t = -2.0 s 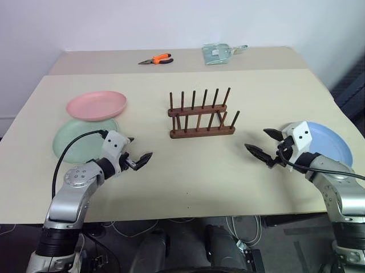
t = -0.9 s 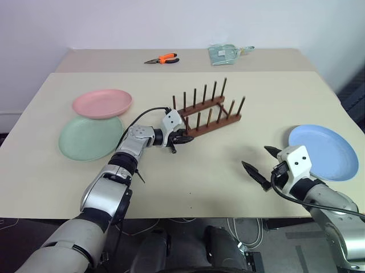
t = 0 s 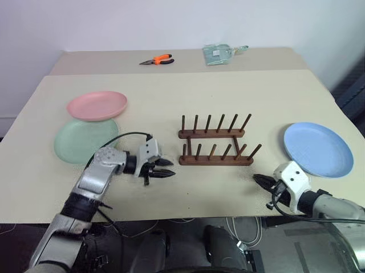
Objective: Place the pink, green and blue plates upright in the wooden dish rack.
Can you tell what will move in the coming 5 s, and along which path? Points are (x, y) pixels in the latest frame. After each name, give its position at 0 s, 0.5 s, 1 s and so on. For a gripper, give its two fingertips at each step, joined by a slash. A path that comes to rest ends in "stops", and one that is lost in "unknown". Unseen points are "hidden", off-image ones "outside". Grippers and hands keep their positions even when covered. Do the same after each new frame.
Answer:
wooden dish rack: (216, 143) (218, 126) (217, 123) (216, 120) (216, 118) (216, 118) (216, 118) (216, 118) (215, 118) (214, 118) (211, 118)
pink plate: (97, 105) (103, 105) (101, 104) (100, 104) (102, 98) (194, 64) (209, 67) (246, 44) (257, 61) (252, 86) (247, 100)
left gripper: (174, 164)/(176, 173) (194, 144)/(197, 150) (155, 132)/(158, 136) (116, 119)/(119, 123) (91, 110)/(95, 115) (166, 73)/(167, 77) (179, 76)/(181, 80) (149, 100)/(164, 107) (160, 128)/(175, 140) (166, 130)/(182, 144) (119, 113)/(140, 115)
right gripper: (255, 174)/(253, 176) (242, 146)/(240, 148) (236, 141)/(228, 150) (230, 137)/(216, 152) (230, 133)/(213, 151) (219, 81)/(204, 114) (208, 97)/(209, 101) (237, 72)/(242, 73) (254, 69)/(268, 66) (262, 73)/(286, 66) (257, 76)/(290, 50)

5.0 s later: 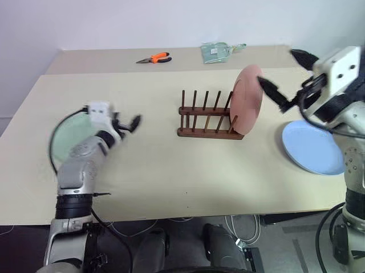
pink plate: (247, 100) (254, 102) (253, 102) (250, 101) (250, 101) (249, 100) (248, 100) (248, 100) (248, 100) (250, 101) (252, 101)
green plate: (83, 138) (94, 133) (121, 111) (169, 71) (192, 65) (223, 54) (233, 72) (225, 82) (221, 98) (222, 99) (224, 99)
blue plate: (317, 147) (323, 152) (322, 152) (318, 150) (319, 150) (319, 150) (318, 148) (318, 148) (318, 148) (320, 150) (327, 148)
left gripper: (119, 113)/(140, 115) (69, 136)/(72, 140) (93, 117)/(96, 123) (134, 61)/(136, 67) (134, 76)/(145, 81) (138, 115)/(159, 125) (175, 141)/(190, 158) (175, 141)/(190, 159) (175, 142)/(190, 159) (185, 143)/(198, 163) (184, 143)/(198, 163)
right gripper: (257, 76)/(290, 50) (188, 117)/(178, 150) (189, 115)/(180, 146) (187, 98)/(183, 120) (193, 95)/(198, 98) (214, 80)/(222, 78) (223, 84)/(232, 83) (213, 90)/(228, 89) (218, 88)/(241, 68) (300, 139)/(275, 154) (305, 144)/(301, 150)

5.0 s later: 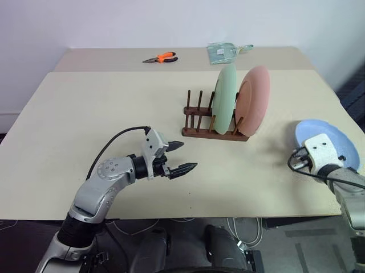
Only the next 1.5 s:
blue plate: (327, 148) (284, 3) (209, 59) (192, 90)
left gripper: (184, 143)/(198, 163) (159, 131)/(174, 148) (148, 135)/(163, 150) (149, 137)/(164, 152)
right gripper: (305, 144)/(301, 150) (287, 0)/(299, 0) (208, 37)/(215, 36) (192, 48)/(199, 47)

